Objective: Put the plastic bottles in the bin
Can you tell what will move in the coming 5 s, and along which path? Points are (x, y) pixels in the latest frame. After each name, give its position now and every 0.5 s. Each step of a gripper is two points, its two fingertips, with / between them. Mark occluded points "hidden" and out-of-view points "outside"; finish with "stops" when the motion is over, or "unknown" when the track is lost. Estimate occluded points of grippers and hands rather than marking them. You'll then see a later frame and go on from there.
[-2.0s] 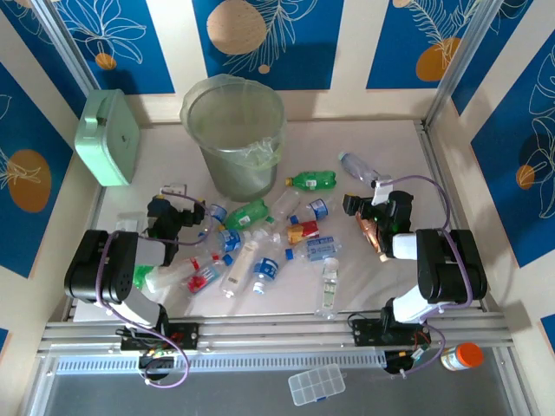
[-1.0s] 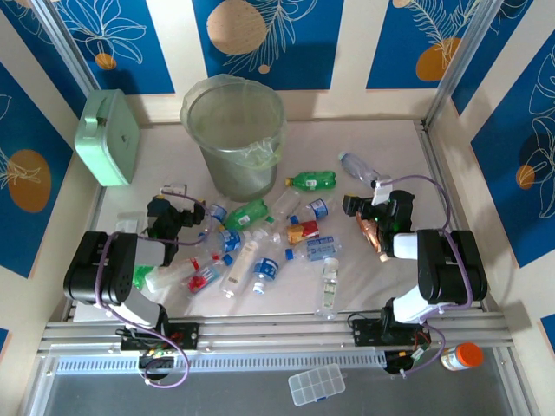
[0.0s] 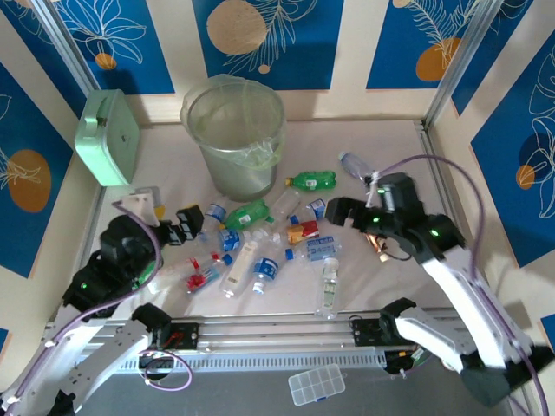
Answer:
clear bottle with white and green label: (328, 289) (328, 289) (332, 286) (331, 256) (291, 145) (257, 111) hidden hidden hidden hidden hidden
left gripper: (162, 208)/(194, 206) (185, 220)/(222, 225) (185, 219)/(222, 224) (180, 208)/(215, 212) (174, 202)/(209, 207) (172, 201)/(207, 207) (172, 202)/(207, 207) (172, 202)/(207, 208) (172, 205)/(209, 211) (183, 210)/(221, 216) (186, 212)/(223, 217)
right gripper: (329, 206)/(365, 198) (315, 289)/(356, 293) (318, 286)/(348, 290) (322, 256)/(343, 258) (283, 150)/(301, 146) (248, 115)/(267, 112) (230, 115)/(257, 111) (230, 122)/(265, 116) (258, 111)/(291, 107) (328, 180)/(364, 184) (348, 213)/(385, 219)

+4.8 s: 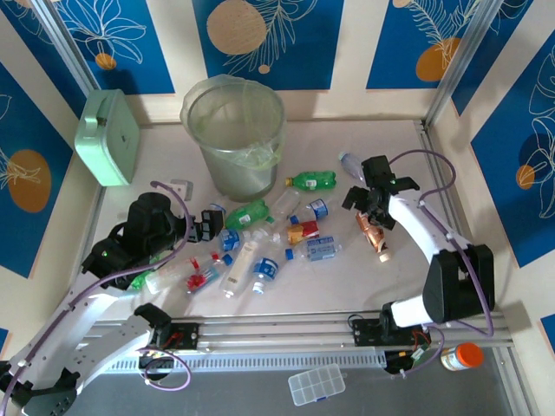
brown coffee bottle: (373, 232) (372, 234) (368, 233) (357, 204) (319, 150) (276, 104) (251, 105) (238, 124) hidden hidden hidden
left gripper: (186, 211)/(223, 217) (186, 212)/(223, 218) (184, 214)/(221, 219) (184, 214)/(221, 219) (182, 215)/(219, 218) (182, 221)/(221, 222) (181, 226)/(220, 228) (178, 229)/(217, 232) (179, 229)/(217, 233) (182, 224)/(221, 228) (218, 213)/(252, 225)
right gripper: (347, 206)/(384, 213) (350, 224)/(385, 229) (357, 226)/(378, 228) (347, 195)/(368, 196) (311, 139)/(331, 141) (268, 90)/(288, 94) (243, 95)/(263, 97) (229, 118)/(250, 115) (229, 115)/(258, 112) (237, 101)/(270, 98) (301, 131)/(334, 130)

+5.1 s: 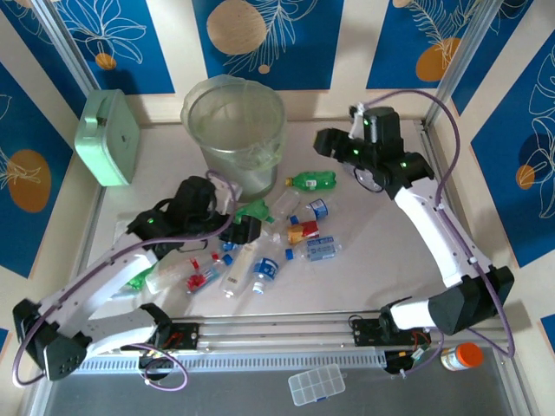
unlabelled clear bottle with white cap: (362, 172) (362, 172) (362, 171) (362, 171) (362, 171) (359, 154) (330, 126) (272, 88) (237, 96) (236, 117) hidden
left gripper: (227, 211)/(259, 225) (256, 196)/(285, 213) (253, 200)/(283, 218) (249, 202)/(278, 220) (240, 202)/(271, 219) (226, 201)/(257, 215) (202, 200)/(235, 208) (160, 205)/(198, 198) (121, 227)/(158, 211) (117, 231)/(154, 216) (128, 231)/(165, 219)
right gripper: (316, 140)/(349, 140) (348, 158)/(380, 168) (344, 158)/(379, 161) (349, 167)/(377, 171) (352, 171)/(373, 173) (349, 154)/(369, 157) (320, 129)/(341, 128) (264, 94)/(284, 90) (229, 101)/(249, 97) (227, 122)/(247, 118) (225, 126)/(256, 120)

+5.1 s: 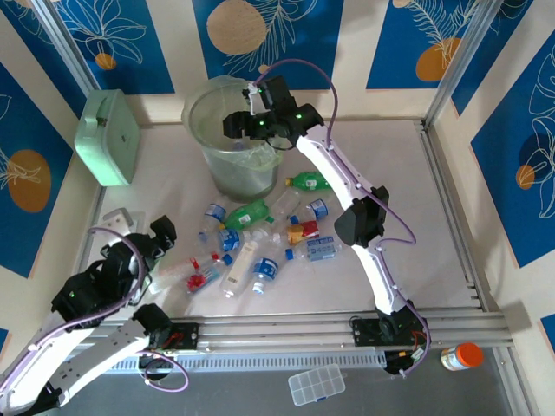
water bottle with dark blue label and blue cap: (213, 218) (213, 218) (213, 218) (211, 216) (206, 214) (202, 212) (202, 203) (204, 189) (206, 176) (212, 136) (222, 111)
left gripper: (130, 231)/(167, 220) (171, 218)/(209, 220) (189, 216)/(224, 221) (193, 216)/(224, 219) (191, 216)/(218, 215) (190, 216)/(212, 210) (190, 206)/(211, 201) (191, 190)/(214, 188) (192, 173)/(216, 174) (197, 133)/(223, 135) (209, 111)/(233, 109)
right gripper: (225, 127)/(258, 120) (248, 124)/(279, 117) (270, 148)/(297, 141) (282, 160)/(306, 153) (289, 160)/(310, 153) (295, 160)/(313, 153) (298, 161)/(315, 154) (298, 161)/(315, 154) (298, 161)/(316, 154) (305, 160)/(322, 154) (311, 161)/(327, 155)

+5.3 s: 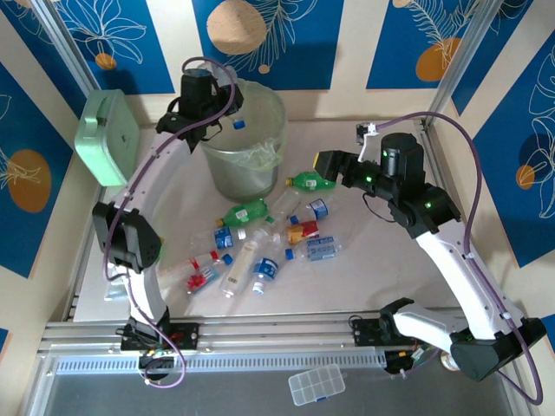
left gripper: (216, 98)/(238, 93) (220, 110)/(250, 106) (222, 120)/(260, 116) (222, 114)/(260, 108) (215, 117)/(251, 118) (199, 178)/(234, 182) (196, 184)/(231, 188) (193, 190)/(228, 195) (191, 194)/(226, 199) stops
right gripper: (314, 161)/(330, 155) (314, 164)/(330, 157) (315, 166)/(330, 159) (319, 166)/(334, 160) (318, 172)/(334, 166) (307, 195)/(328, 187) (320, 222)/(326, 202) (333, 248)/(324, 217) (341, 263)/(324, 226) (342, 259)/(324, 228) (342, 255)/(324, 230)

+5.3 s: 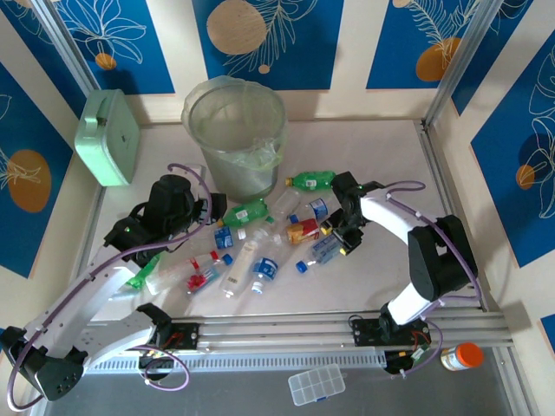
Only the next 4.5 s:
clear bottle with pale blue label and blue cap: (322, 251) (322, 249) (309, 223) (293, 204) (283, 199) (282, 201) (276, 191) (260, 164) (244, 136) (234, 120)
left gripper: (191, 197)/(225, 201) (192, 197)/(228, 203) (217, 199)/(248, 207) (252, 198)/(272, 208) (274, 197)/(285, 206) (276, 200)/(287, 203) (270, 191)/(281, 192) (252, 164)/(268, 162) (234, 138)/(254, 133) (224, 122)/(245, 115)
right gripper: (343, 252)/(324, 231) (341, 250)/(324, 231) (328, 224)/(310, 205) (305, 195)/(297, 183) (288, 180)/(289, 174) (285, 183)/(288, 177) (286, 183)/(291, 178) (291, 181)/(298, 175) (296, 179)/(304, 172) (299, 178)/(308, 171)

